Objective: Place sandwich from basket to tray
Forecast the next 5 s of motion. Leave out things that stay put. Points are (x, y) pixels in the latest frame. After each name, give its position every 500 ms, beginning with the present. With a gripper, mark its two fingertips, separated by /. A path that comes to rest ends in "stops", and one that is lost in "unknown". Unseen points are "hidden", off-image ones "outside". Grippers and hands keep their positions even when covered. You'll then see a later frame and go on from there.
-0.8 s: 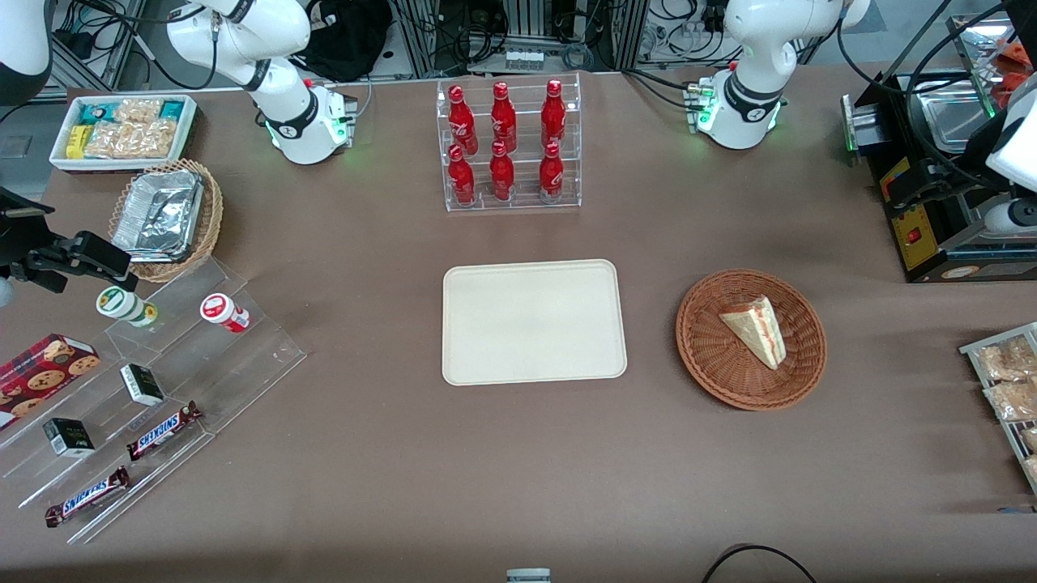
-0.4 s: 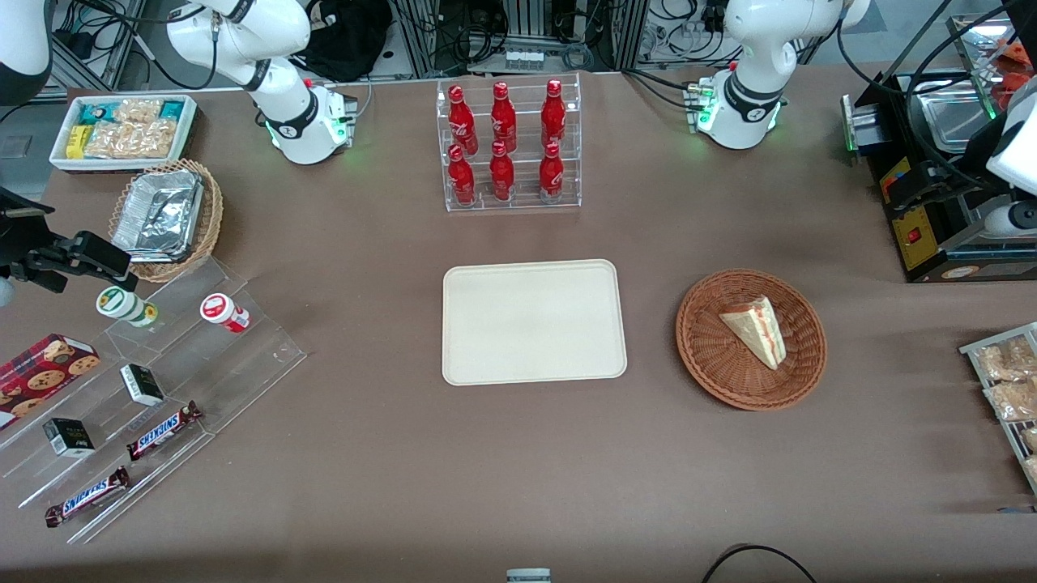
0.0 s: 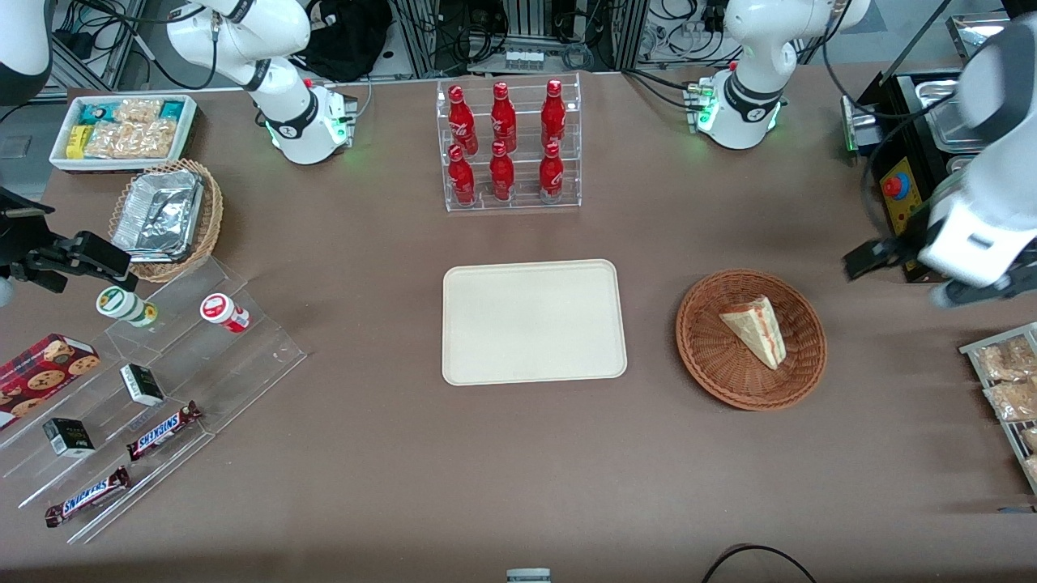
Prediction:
triangular sandwich: (757, 330) (757, 330) (757, 331) (757, 333) (764, 334) (732, 328) (684, 321) (590, 316) (543, 324) (529, 324) (530, 319)
gripper: (847, 277)/(906, 262) (766, 334)/(801, 309) (745, 329)/(777, 304) (741, 324)/(762, 307) (755, 320)/(761, 315) (778, 322)/(784, 317) (678, 291)/(685, 288) (568, 280)/(575, 279) (537, 299)/(543, 298) (524, 299)/(535, 298) (510, 297)/(552, 291)

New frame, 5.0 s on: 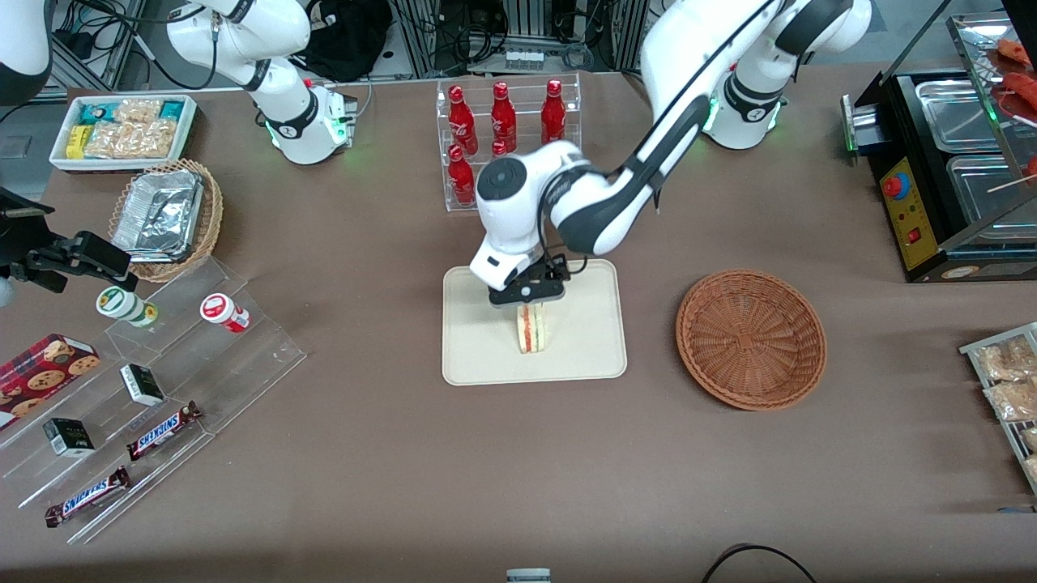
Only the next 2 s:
gripper: (510, 296)/(553, 289) (563, 278)/(613, 256) (722, 221)/(779, 191) (865, 194)/(934, 177) (884, 195)/(955, 187)

